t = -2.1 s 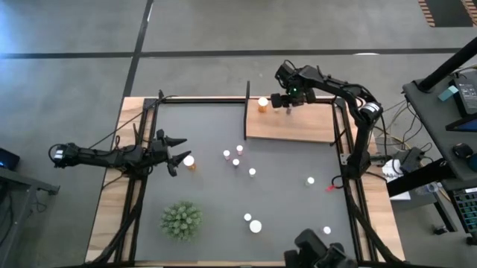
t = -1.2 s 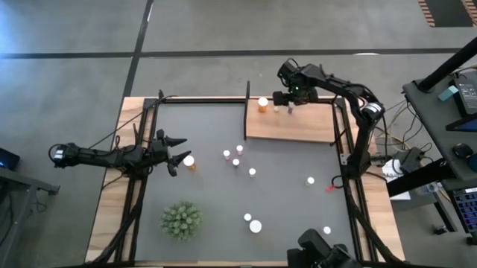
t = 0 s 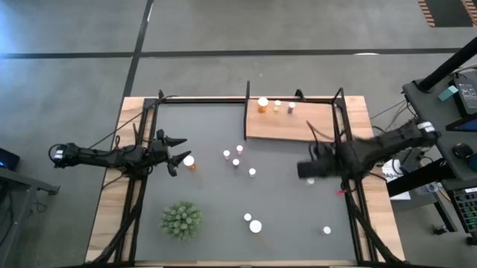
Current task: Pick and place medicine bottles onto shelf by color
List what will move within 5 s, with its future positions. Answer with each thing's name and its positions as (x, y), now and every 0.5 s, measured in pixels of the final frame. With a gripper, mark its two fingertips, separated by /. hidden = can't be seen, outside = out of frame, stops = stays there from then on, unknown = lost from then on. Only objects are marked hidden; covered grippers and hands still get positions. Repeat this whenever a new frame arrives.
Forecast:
pink bottle with white cap: (326, 231) (326, 231) hidden hidden hidden hidden hidden hidden (306, 118) (305, 113) (304, 110)
robot's right gripper: (306, 178)/(319, 177) (318, 220)/(332, 223) (321, 232)/(334, 234) (324, 234)/(329, 235) (320, 230)/(327, 231) (315, 206)/(321, 207) (314, 166)/(320, 167) (306, 131)/(312, 132) (304, 116)/(309, 117) (301, 109)/(306, 110) (301, 106)/(305, 107)

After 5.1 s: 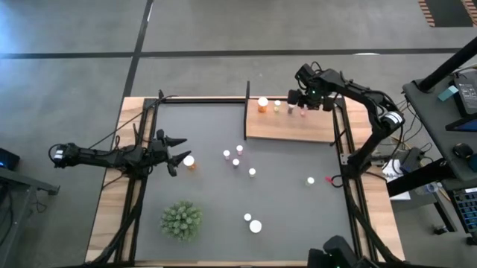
robot's right gripper: (301, 105)/(305, 106) (301, 104)/(306, 105) (301, 103)/(309, 105) (301, 118)/(312, 118) (304, 158)/(315, 160) (303, 175)/(314, 177) (302, 182)/(313, 184) (303, 183)/(310, 184) (300, 182)/(306, 183) (293, 154)/(298, 155) (283, 130)/(288, 130)

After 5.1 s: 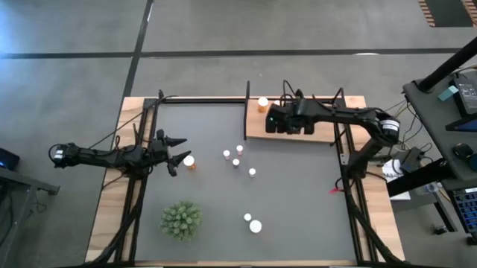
robot's right gripper: (280, 128)/(285, 128) (275, 119)/(279, 119) (274, 115)/(279, 115) (273, 113)/(278, 114) (273, 113)/(278, 113) (274, 113)/(278, 113) (273, 113)/(278, 113) (272, 112)/(281, 113) (273, 113)/(287, 113) (277, 137)/(292, 137) (272, 165)/(286, 165)

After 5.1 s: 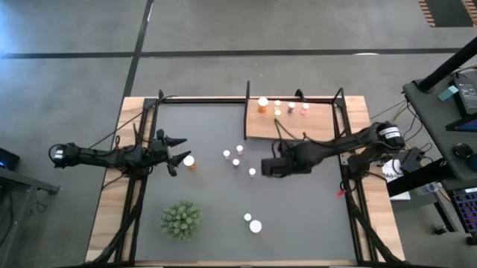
robot's right gripper: (270, 169)/(284, 169) (256, 186)/(268, 183) (247, 206)/(258, 202) (242, 219)/(254, 210) (241, 222)/(254, 212) (241, 222)/(252, 213) (244, 220)/(249, 216) (248, 211)/(253, 208) (266, 184)/(271, 182) (287, 142)/(292, 142) (287, 122)/(292, 123)

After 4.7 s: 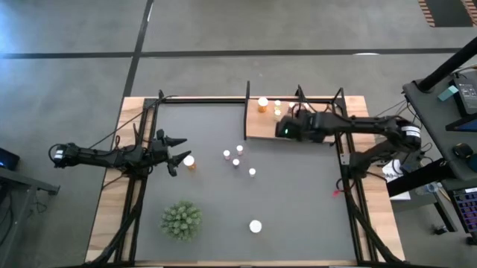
robot's right gripper: (288, 132)/(293, 132) (285, 117)/(290, 117) (285, 113)/(290, 114) (287, 113)/(292, 114) (287, 112)/(293, 113) (286, 111)/(292, 112) (285, 111)/(297, 113) (283, 121)/(299, 123) (263, 140)/(278, 140) (241, 145)/(256, 143) (231, 149)/(246, 147)

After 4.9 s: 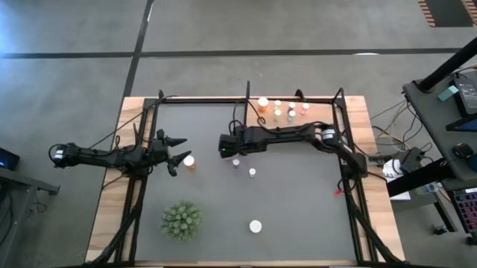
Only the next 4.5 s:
robot's right gripper: (232, 149)/(247, 147) (234, 150)/(245, 148) (238, 149)/(242, 149) (243, 148)/(247, 147) (263, 142)/(267, 142) (289, 130)/(294, 132) (302, 121)/(306, 123) (300, 119)/(304, 120) stops

